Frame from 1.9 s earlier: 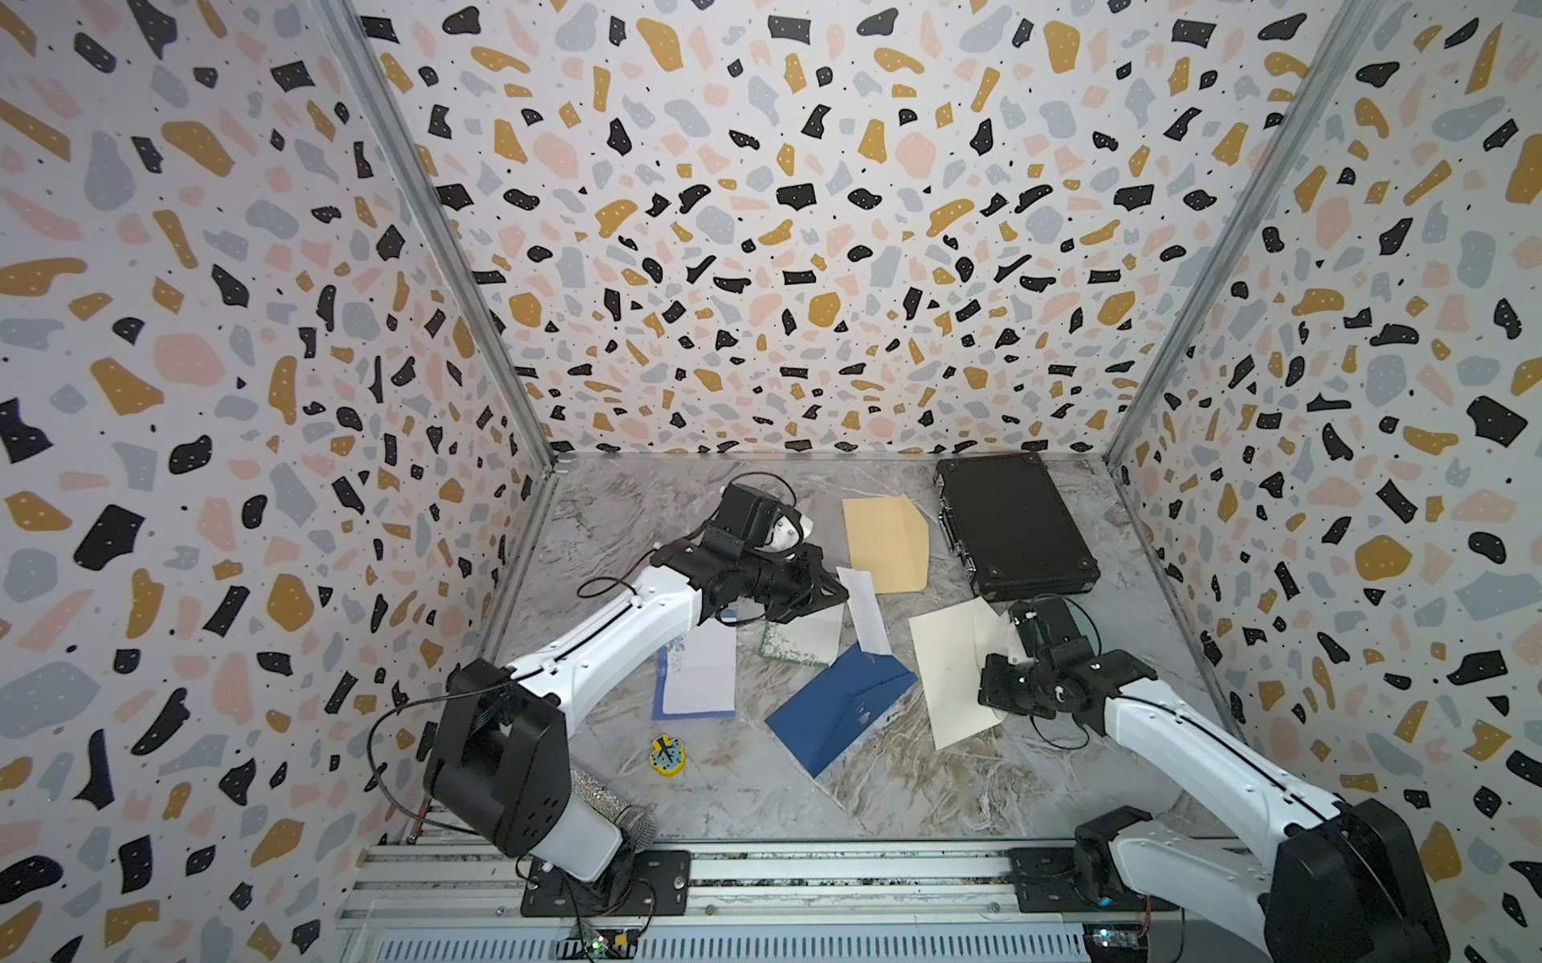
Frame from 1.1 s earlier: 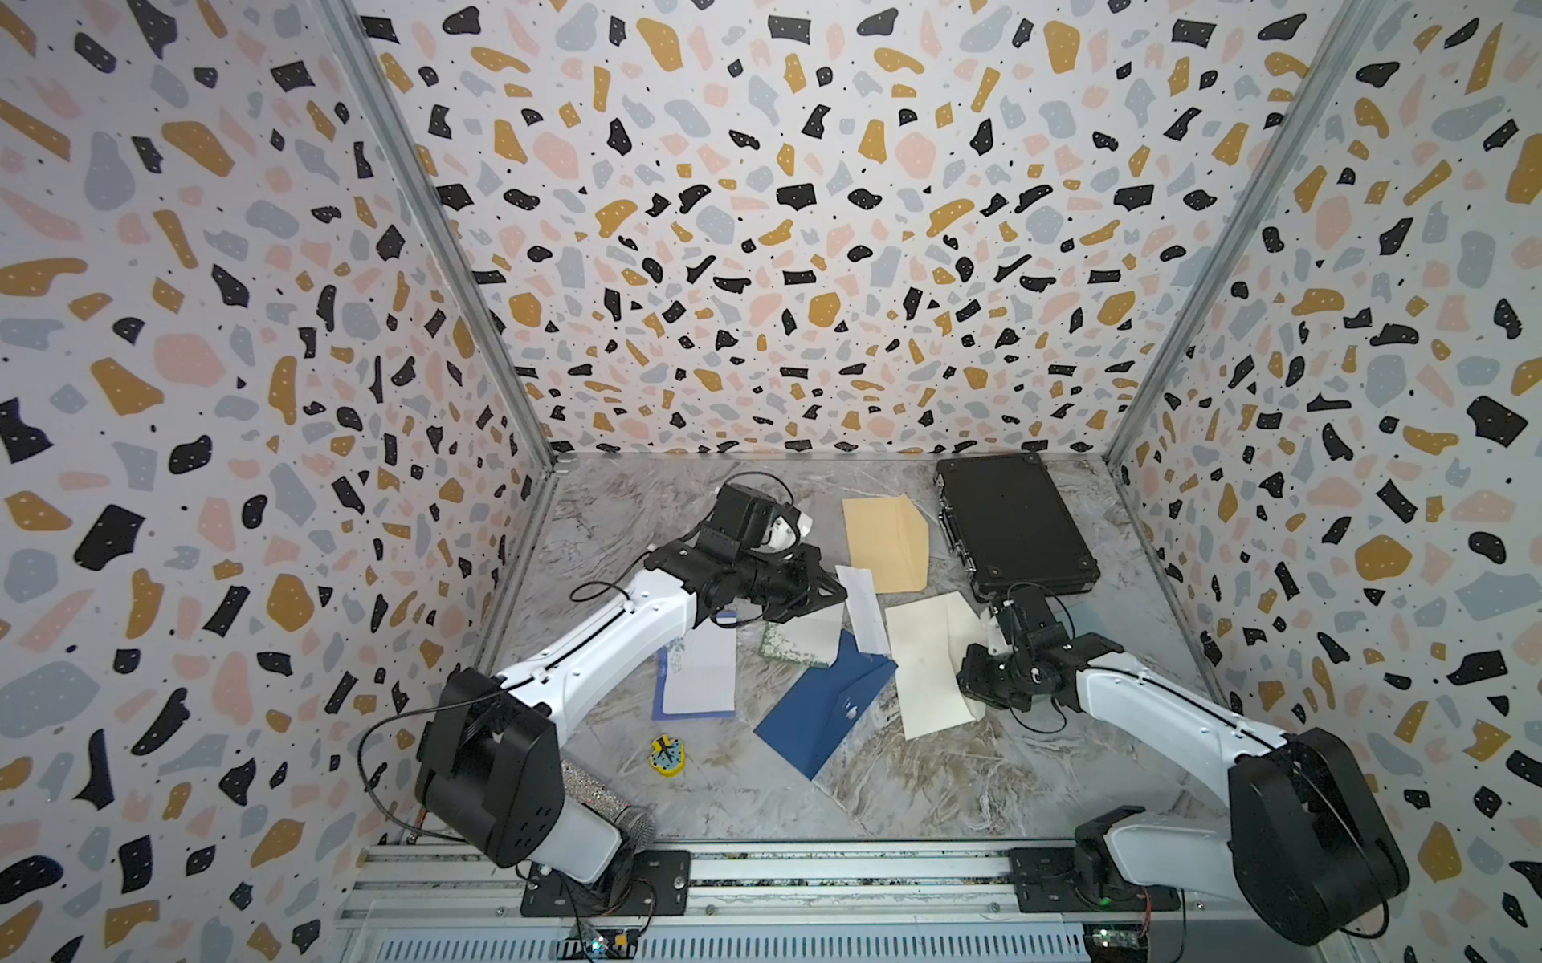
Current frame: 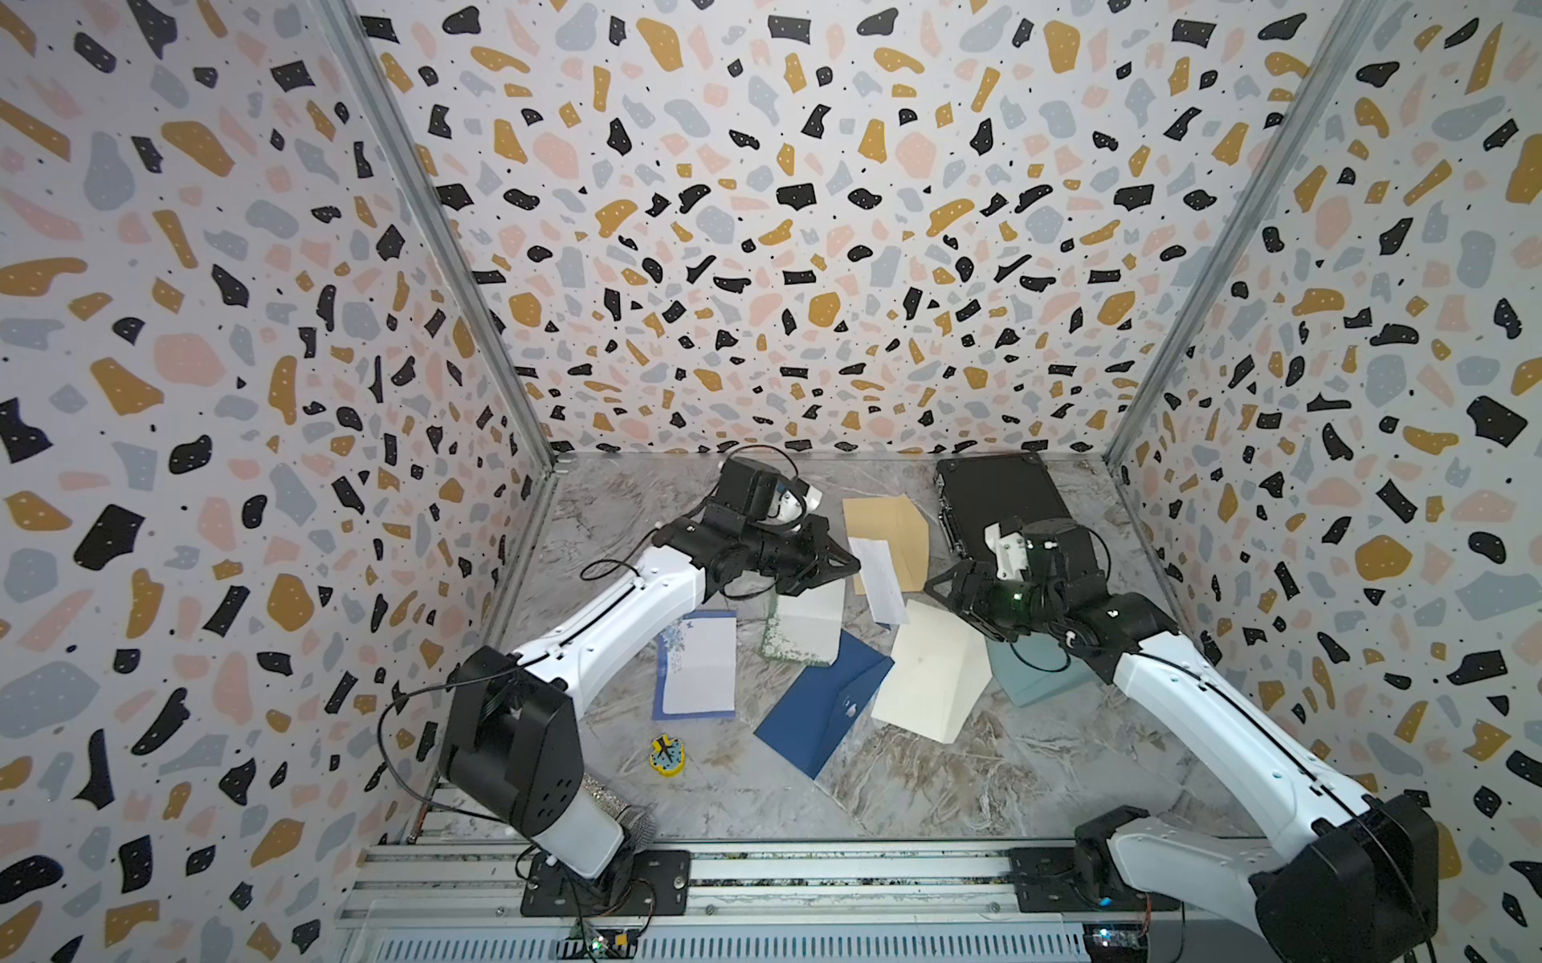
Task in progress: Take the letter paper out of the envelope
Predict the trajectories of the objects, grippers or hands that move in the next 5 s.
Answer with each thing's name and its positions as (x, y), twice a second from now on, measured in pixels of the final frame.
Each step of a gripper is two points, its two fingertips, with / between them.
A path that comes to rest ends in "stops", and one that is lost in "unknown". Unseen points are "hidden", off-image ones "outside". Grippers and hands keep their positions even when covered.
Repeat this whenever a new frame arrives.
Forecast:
white letter paper with blue border: (877, 583) (888, 565) (896, 552) (895, 556) (891, 560) (891, 557) (892, 552) (898, 543) (906, 533) (915, 527) (925, 524)
left gripper: (860, 563)/(858, 568) (867, 547)/(865, 552) (872, 535)/(870, 540) (872, 538)/(870, 542) (872, 538)/(869, 543) (869, 535)/(867, 541) (868, 532)/(865, 539) (871, 528)/(869, 535) (879, 526)/(876, 533) (881, 522)/(876, 538) (865, 507)/(853, 549)
right gripper: (928, 585)/(952, 614) (915, 567)/(934, 603) (906, 554)/(922, 595) (906, 556)/(927, 596) (907, 555)/(925, 592) (912, 549)/(924, 589) (916, 542)/(923, 586) (915, 531)/(925, 577) (911, 524)/(923, 567) (909, 527)/(919, 557) (920, 532)/(924, 540)

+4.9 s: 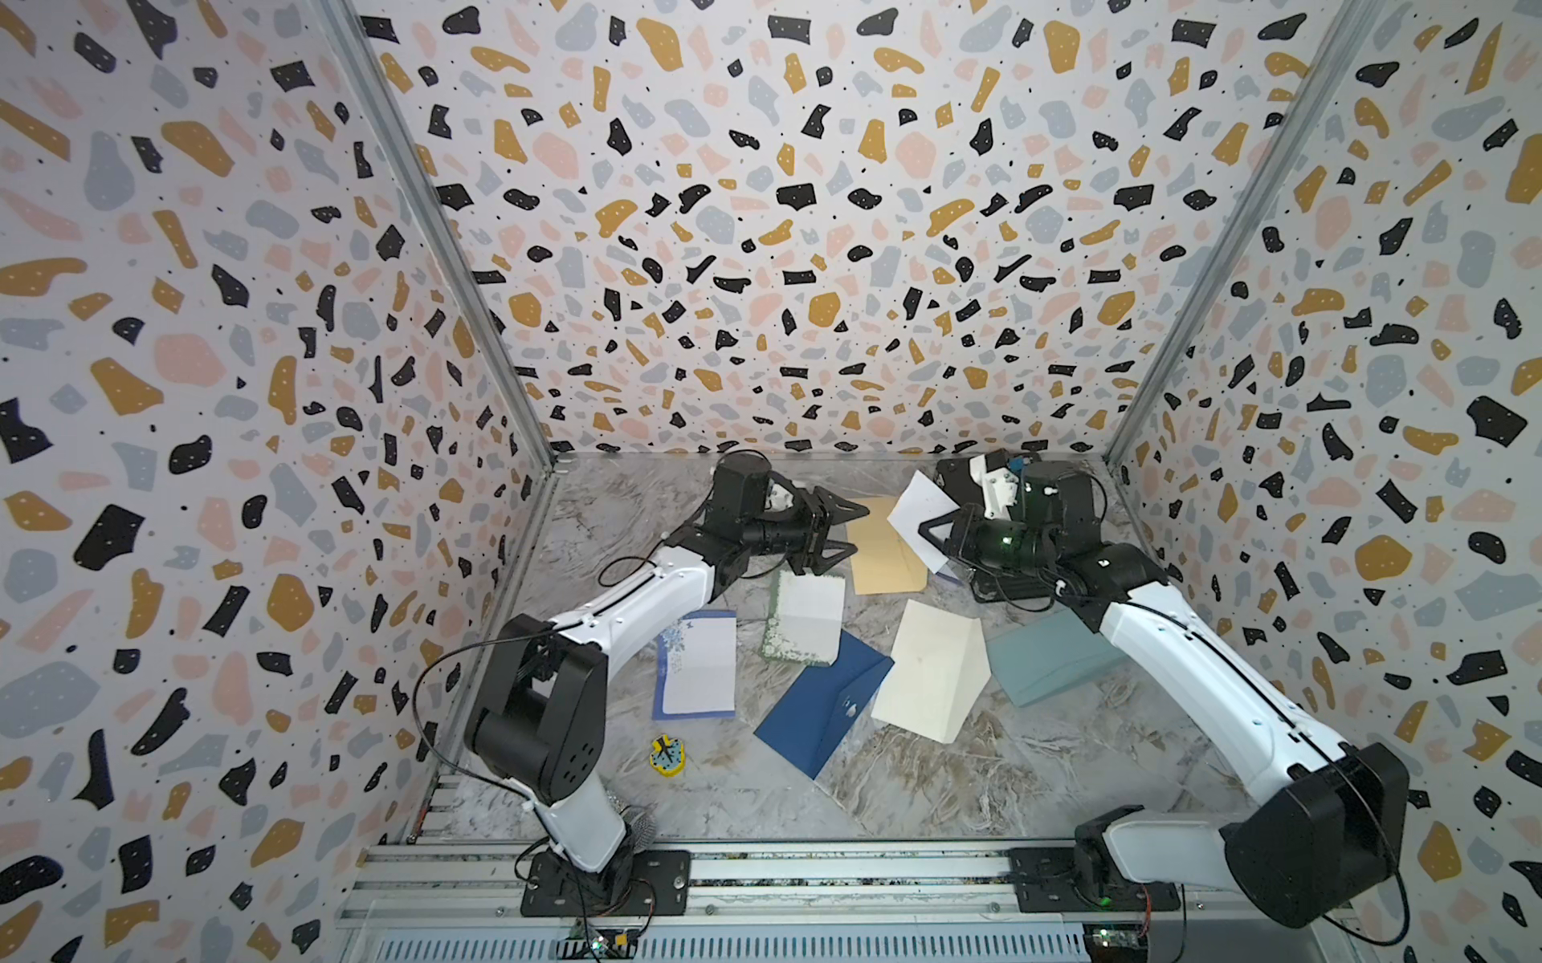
white letter paper with blue border: (925, 520) (923, 548) (914, 558) (906, 567) (900, 571) (884, 570) (838, 560) (714, 549) (651, 572) (634, 571) (637, 574)
left gripper: (867, 508)/(855, 549) (854, 507)/(837, 554) (861, 534)/(838, 577) (874, 553)/(859, 584) (879, 561)/(871, 575) (872, 547)/(870, 553) (825, 534)/(822, 539) (696, 524)/(693, 531) (632, 560)/(628, 568) (613, 557)/(608, 570) (617, 558)/(610, 575)
right gripper: (918, 527)/(923, 534) (921, 561)/(926, 568) (893, 574)/(896, 581) (882, 588)/(885, 595) (884, 591)/(887, 599) (891, 590)/(888, 611) (904, 588)/(897, 626) (898, 598)/(914, 634) (881, 604)/(908, 637) stops

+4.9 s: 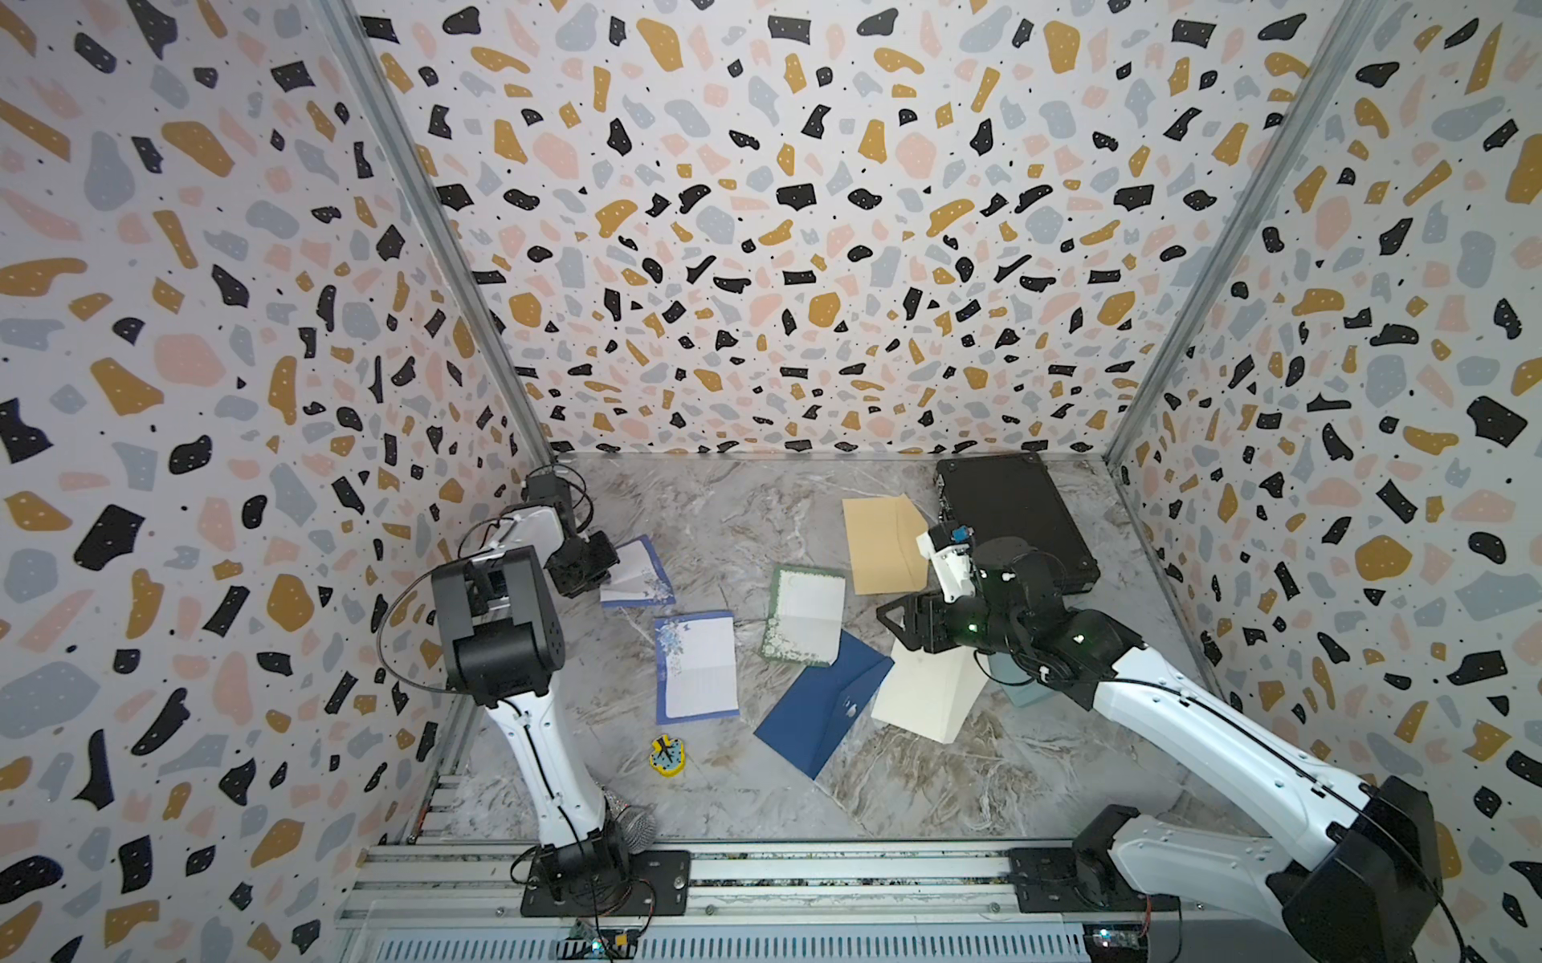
dark blue envelope: (824, 705) (824, 705) (824, 705) (824, 705) (824, 705) (822, 705) (822, 703) (853, 684) (879, 608) (879, 578) (864, 561)
folded cream letter paper: hidden hidden hidden hidden hidden hidden (822, 703) (853, 684) (877, 610) (873, 580) (855, 564)
left gripper: (617, 559)/(610, 575) (617, 556)/(612, 575) (643, 539)/(626, 556) (752, 623)/(735, 638) (772, 647)/(748, 671) (755, 670)/(731, 696) (754, 674)/(730, 698) (759, 674)/(732, 701) (787, 628)/(762, 654) (811, 577)/(790, 602) (823, 557)/(811, 573)
right gripper: (877, 612)/(903, 640) (877, 612)/(903, 640) (887, 621)/(901, 643) (866, 657)/(882, 679) (842, 678)/(862, 702) (825, 686)/(851, 710) (833, 688)/(851, 708) (860, 667)/(872, 681) (913, 600)/(917, 611) (917, 563)/(918, 571) (898, 544)/(900, 551)

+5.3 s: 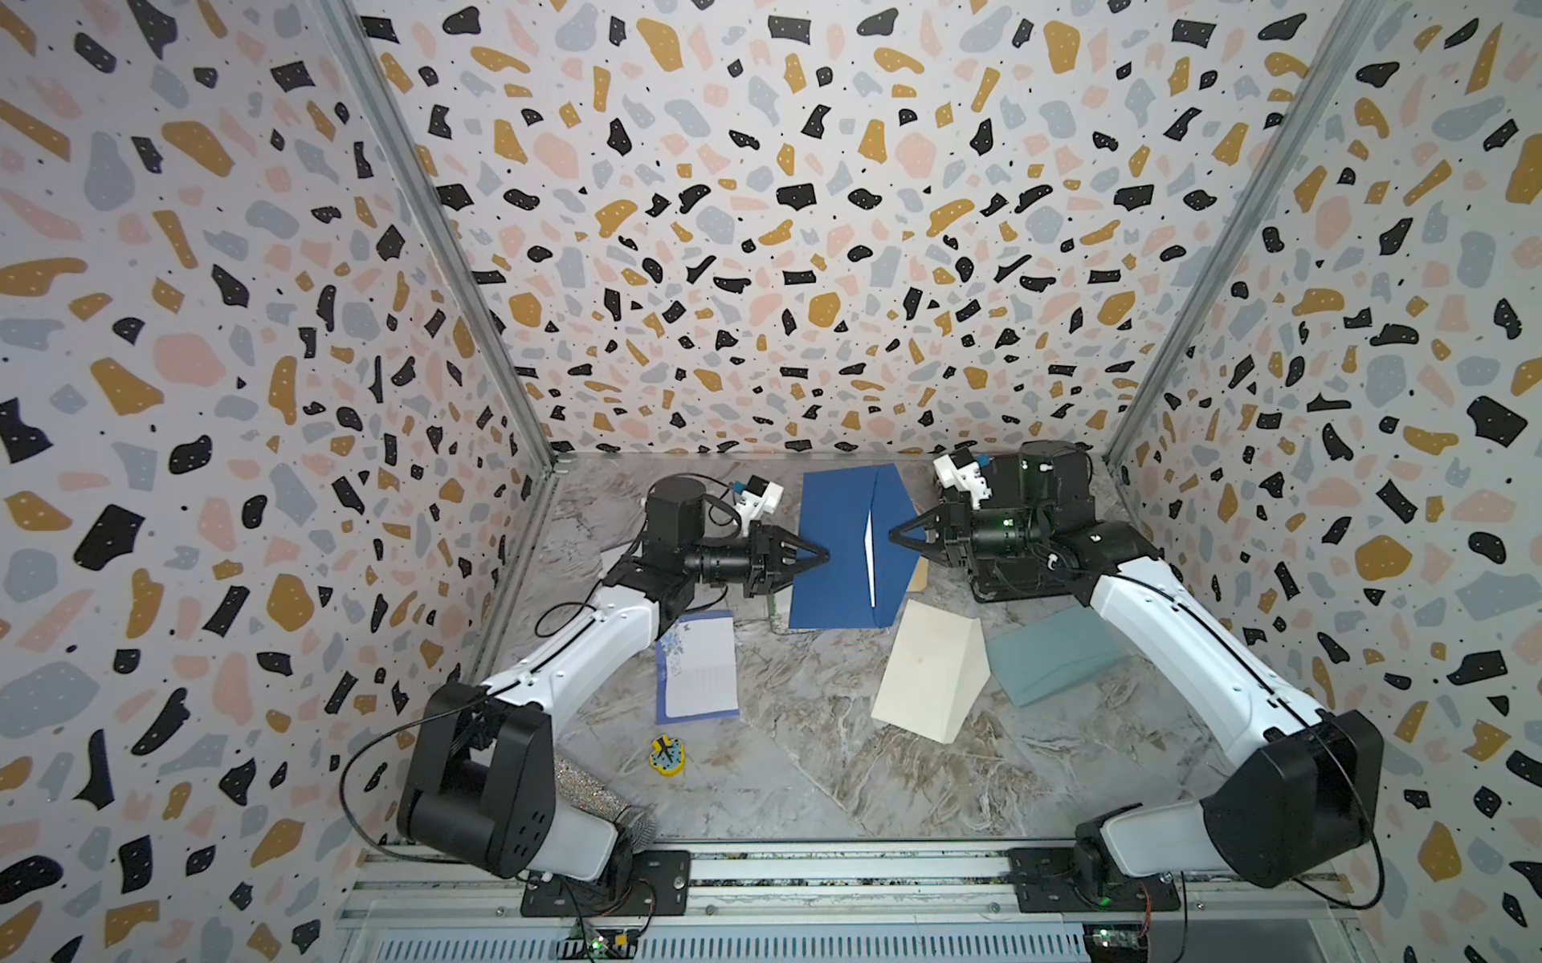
dark blue envelope: (855, 547) (856, 525) (859, 505) (872, 504) (886, 512) (901, 520) (906, 527) (891, 534) (881, 536) stops
folded cream letter paper: (846, 551) (850, 530) (856, 510) (862, 509) (880, 517) (897, 524) (908, 530) hidden hidden hidden hidden
left gripper: (829, 551)/(822, 561) (833, 526)/(828, 533) (839, 501)/(834, 508) (846, 501)/(840, 509) (863, 501)/(853, 513) (880, 501)/(866, 517) (890, 506)/(874, 526) (886, 522)/(871, 545) (882, 533)/(870, 556) stops
right gripper: (889, 532)/(891, 539) (891, 524)/(895, 531) (892, 518)/(897, 525) (898, 522)/(903, 531) (913, 535)/(917, 543) (927, 548)/(931, 555) (932, 560)/(935, 567) (916, 570)/(920, 578) (901, 575)/(906, 583) (888, 576)/(893, 583) (885, 580)/(890, 588)

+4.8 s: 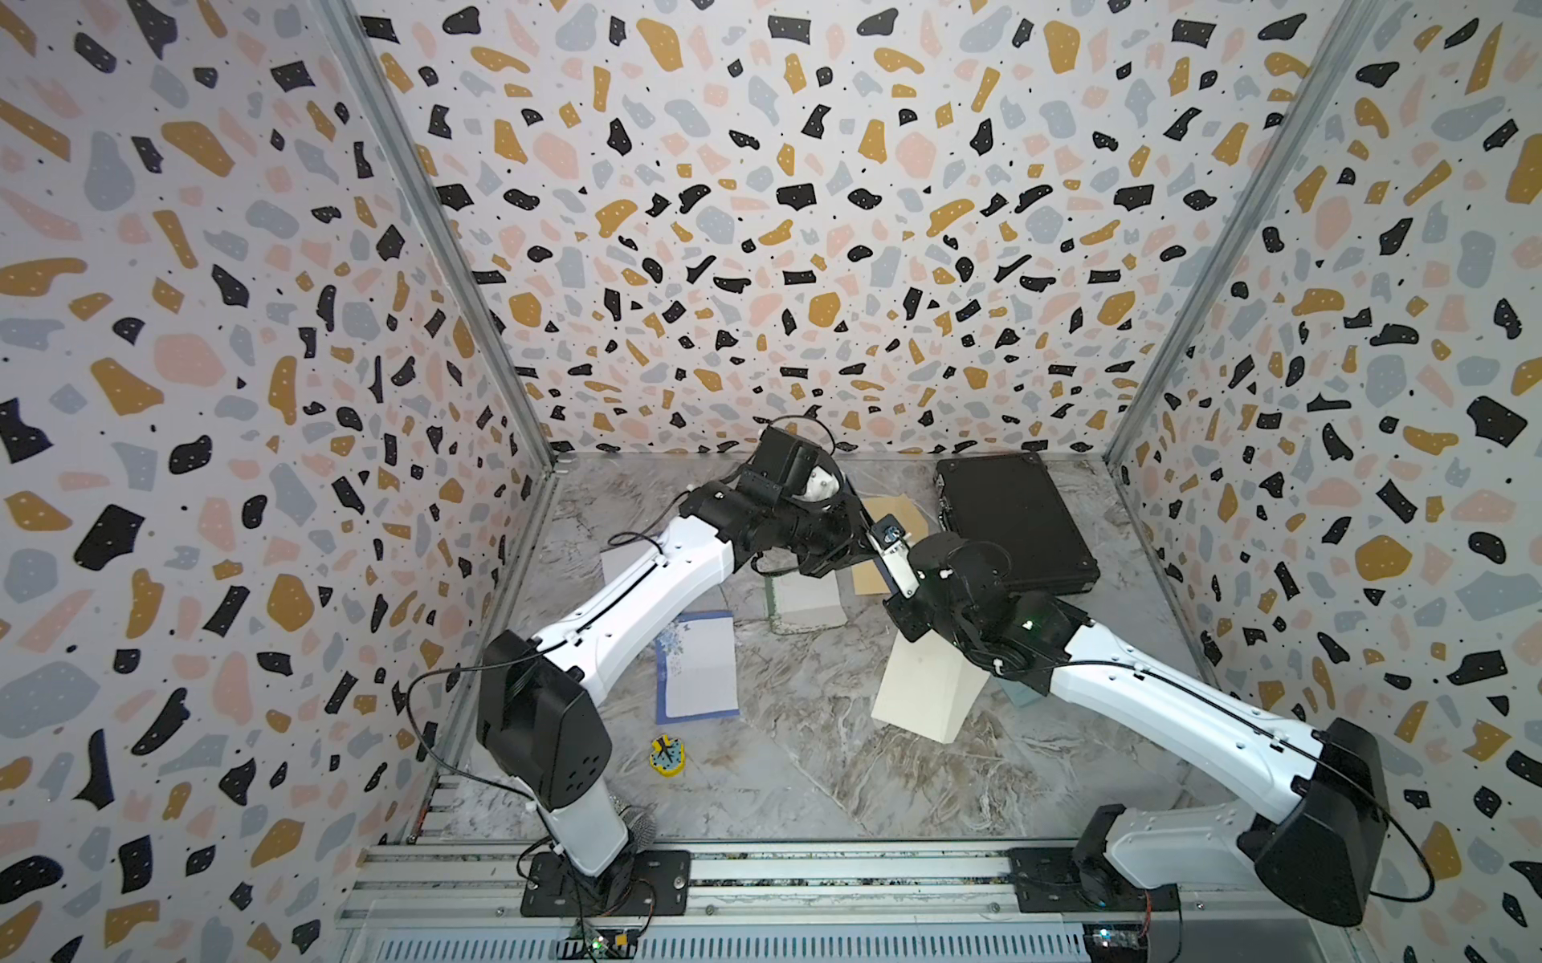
dark blue envelope: (877, 542) (877, 552) (913, 539) (889, 539) (858, 501) (835, 499) (801, 510) (764, 530) stops
folded cream letter paper: hidden hidden (887, 575) (826, 684) stops
left gripper: (877, 539)/(870, 556) (875, 545)/(870, 556) (843, 520)/(836, 530) (802, 614)/(797, 621) (790, 652)/(783, 660) (787, 672)/(780, 679) (785, 683)/(777, 690) (782, 685)/(774, 692) (771, 677)/(764, 684) (801, 677)/(794, 684) (795, 677)/(788, 684)
right gripper: (884, 578)/(889, 585) (886, 586)/(891, 593) (942, 573)/(944, 580) (901, 551)/(903, 558) (867, 515)/(870, 522) (848, 510)/(850, 517) (829, 513)/(838, 524) (818, 522)/(837, 540) (846, 523)/(860, 549) (874, 652)/(891, 671) (870, 689)/(887, 701)

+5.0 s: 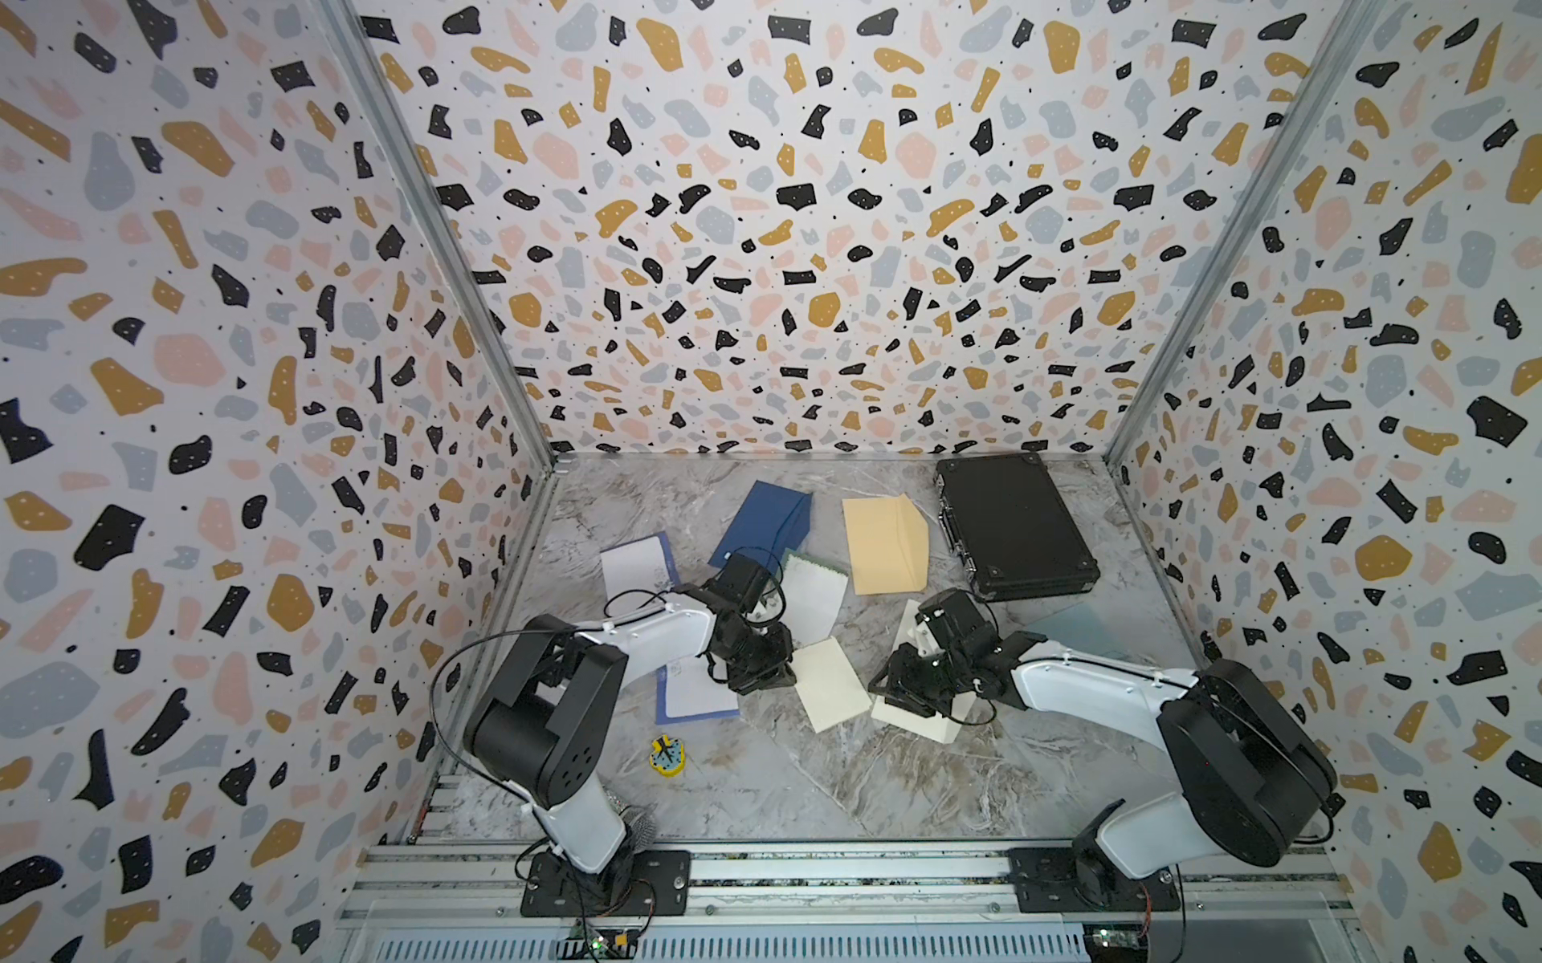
folded cream letter paper: (829, 684) (829, 684) (831, 684) (834, 684) (840, 670) (867, 599) (871, 572) (837, 595) stops
left gripper: (795, 677)/(788, 684) (795, 674)/(788, 681) (798, 677)/(790, 684) (800, 677)/(793, 684) (803, 660)/(793, 670) (822, 549)/(793, 585) (816, 547)/(792, 596) (828, 568)/(805, 620) (831, 581)/(816, 622) (822, 593)/(822, 610) (826, 583)/(822, 590)
right gripper: (870, 689)/(887, 701) (863, 691)/(879, 705) (858, 693)/(877, 705) (851, 689)/(870, 701) (856, 672)/(863, 680) (879, 604)/(884, 612) (887, 582)/(891, 589) (871, 605)/(874, 612) (867, 609)/(869, 617) (868, 612)/(869, 623) (882, 624)/(879, 643)

